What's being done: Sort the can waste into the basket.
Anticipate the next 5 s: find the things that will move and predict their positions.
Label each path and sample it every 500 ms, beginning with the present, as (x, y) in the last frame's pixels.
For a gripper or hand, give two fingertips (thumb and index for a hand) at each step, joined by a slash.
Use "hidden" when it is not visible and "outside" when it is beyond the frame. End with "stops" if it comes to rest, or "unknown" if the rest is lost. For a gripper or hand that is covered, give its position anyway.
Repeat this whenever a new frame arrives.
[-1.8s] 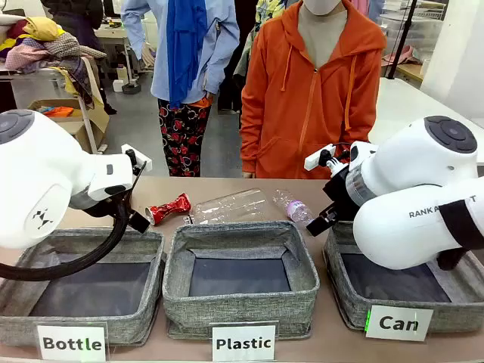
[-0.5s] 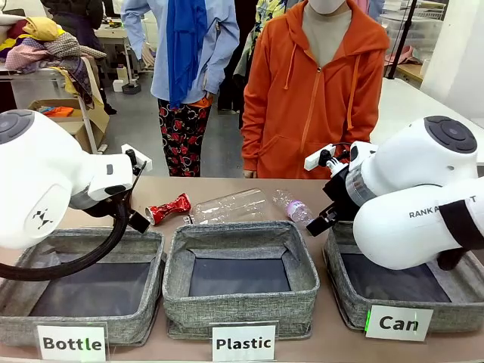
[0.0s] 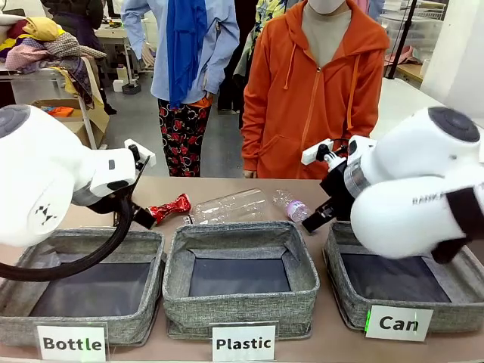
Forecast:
large clear plastic bottle: (229, 209) (229, 209) (229, 209) (229, 209) (229, 209) (230, 210) (230, 210) (225, 202) (226, 221) (238, 263) (238, 267)
left gripper: (153, 225)/(142, 218) (142, 196)/(132, 195) outside outside outside outside outside outside outside outside outside
right gripper: (305, 228)/(315, 222) (328, 182)/(341, 184) outside outside outside outside outside outside (451, 194)/(460, 193) (436, 193)/(446, 191) (417, 193)/(427, 190)
hand on the left: (253, 179)/(249, 184) (253, 179)/(249, 184) (253, 179)/(248, 184) (253, 179)/(248, 184) (249, 177)/(243, 180) (251, 185)/(235, 185) (255, 197)/(227, 194) (250, 186)/(219, 186) (246, 187)/(218, 194) (246, 205)/(223, 217) (241, 190)/(229, 198)

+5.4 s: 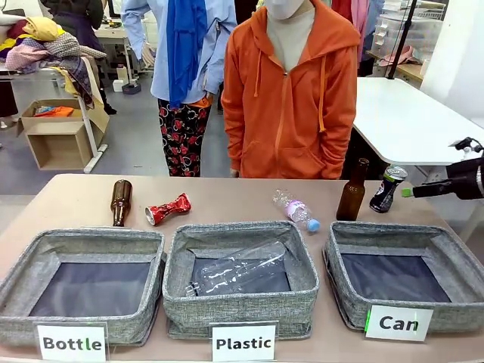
small plastic bottle with blue cap: (296, 210) (296, 210) (296, 210) (296, 210) (296, 210) (296, 210) (287, 203) (259, 190) (219, 199) (209, 229) (216, 239)
dented black can: (388, 189) (388, 189) (388, 189) (388, 189) (388, 189) (389, 186) (411, 188) (449, 217) (467, 258) (451, 263) (434, 274)
right gripper: (402, 193)/(413, 190) (392, 195)/(404, 190) (383, 197)/(395, 191) (378, 195)/(390, 189) (375, 189)/(384, 185) (379, 186)/(387, 183) (402, 187)/(408, 180) (442, 221)/(442, 208) (466, 268)/(460, 252) (453, 256)/(448, 245) (441, 230)/(431, 225)
hand on the left: (237, 178)/(233, 183) (236, 181)/(231, 185) (234, 183)/(230, 188) outside (229, 160)/(225, 162) (274, 181)/(267, 189) (283, 183)/(274, 197) (252, 169)/(242, 188) (214, 173)/(205, 188) (211, 190)/(205, 199) (221, 186)/(216, 193)

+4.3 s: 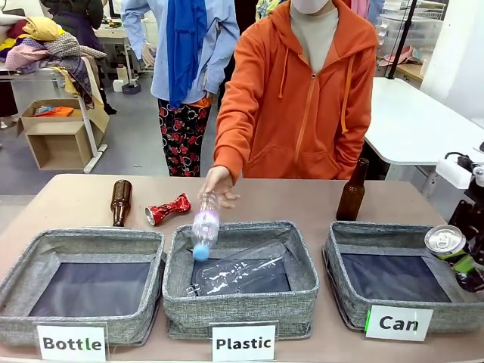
small plastic bottle with blue cap: (206, 225) (213, 235) (220, 245) (227, 255) stops
dented black can: (458, 258) (441, 270) (424, 282) (407, 293) stops
brown glass bottle: (352, 192) (352, 192) (352, 192) (352, 192) (352, 192) (352, 192) (352, 192) (352, 192) (338, 178) (323, 165) (291, 162)
left gripper: outside outside outside outside outside outside outside (11, 141)/(2, 144) (69, 151)/(59, 151) (127, 162)/(116, 158) (159, 177)/(147, 170)
right gripper: (458, 267)/(455, 253) (446, 240)/(438, 233) (433, 214)/(421, 214) (420, 188)/(404, 194) (423, 147)/(407, 175) (418, 152)/(403, 177) stops
hand on the left: (207, 191)/(201, 201) (217, 188)/(211, 196) (227, 184)/(222, 190) (237, 180)/(232, 185) outside outside outside (250, 182)/(246, 187) (273, 168)/(269, 181) (296, 154)/(292, 175) (291, 149)/(284, 172)
hand on the right: outside outside outside outside outside outside (302, 168)/(297, 172) (349, 166)/(359, 172) (336, 159)/(340, 170) (324, 152)/(321, 168) (308, 147)/(301, 164)

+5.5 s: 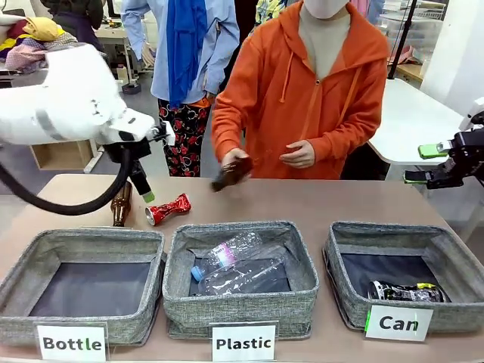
brown glass bottle: (232, 174) (145, 224) (108, 264) (102, 302) (97, 298) (98, 292) stops
brown glass bottle: (121, 203) (121, 203) (121, 203) (121, 203) (121, 203) (121, 203) (121, 203) (121, 204) (121, 204) (120, 201) (109, 193)
left gripper: (150, 200)/(141, 188) (67, 160)/(71, 146) outside outside outside (111, 173)/(124, 159) (164, 189)/(165, 176) (167, 195)/(162, 183) (104, 168)/(107, 154) (54, 147)/(63, 130) outside
hand on the left: (247, 157)/(229, 174) (166, 201)/(178, 211) (139, 210)/(149, 217) (195, 159)/(186, 167) (244, 176)/(238, 177) (235, 178)/(230, 182) (230, 180)/(225, 183) (208, 177)/(200, 177) (169, 190)/(152, 187) (134, 195)/(113, 191) (123, 175)/(114, 179)

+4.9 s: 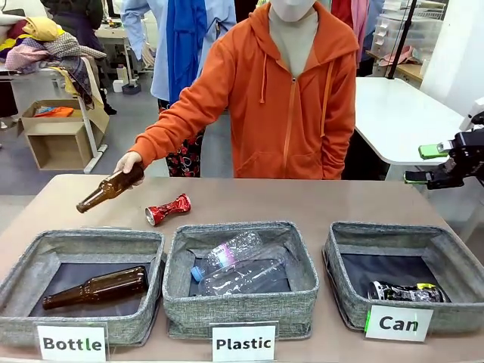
brown glass bottle: (97, 289) (97, 289) (97, 295) (98, 301) stops
brown glass bottle: (111, 188) (98, 216) (101, 244) (104, 271) (104, 276) stops
left gripper: outside outside outside outside outside (111, 165)/(110, 149) (131, 180)/(128, 164) (155, 200)/(152, 184) (175, 216)/(170, 199) (175, 219)/(171, 201) (175, 218)/(171, 204)
hand on the left: (125, 172)/(114, 175) (113, 187)/(111, 191) (148, 168)/(143, 174) (184, 148)/(175, 158) outside (234, 181)/(229, 185) outside outside outside outside outside

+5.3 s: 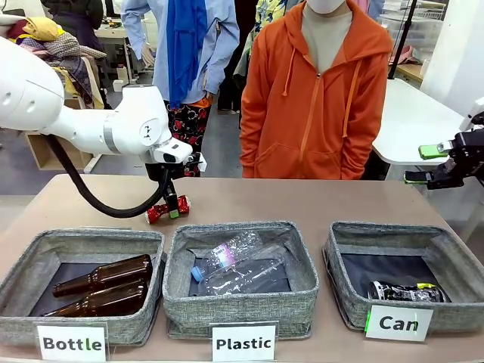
crushed red can: (168, 209) (151, 173) (95, 185) (84, 222) (135, 199) (309, 180) (401, 218) (395, 243) (393, 256) (393, 261) (394, 267)
left gripper: (175, 217)/(171, 205) (160, 181)/(154, 169) (105, 197)/(98, 181) (92, 236)/(88, 216) (144, 213)/(138, 194) (316, 197)/(312, 180) (404, 233)/(402, 215) (404, 243)/(401, 226) (387, 235)/(384, 219) (358, 216)/(355, 201) (329, 197)/(327, 183)
right gripper: (419, 152)/(404, 177) (419, 152)/(404, 177) (419, 152)/(404, 177) (419, 152)/(404, 177) (430, 169)/(427, 188) outside outside outside outside outside outside

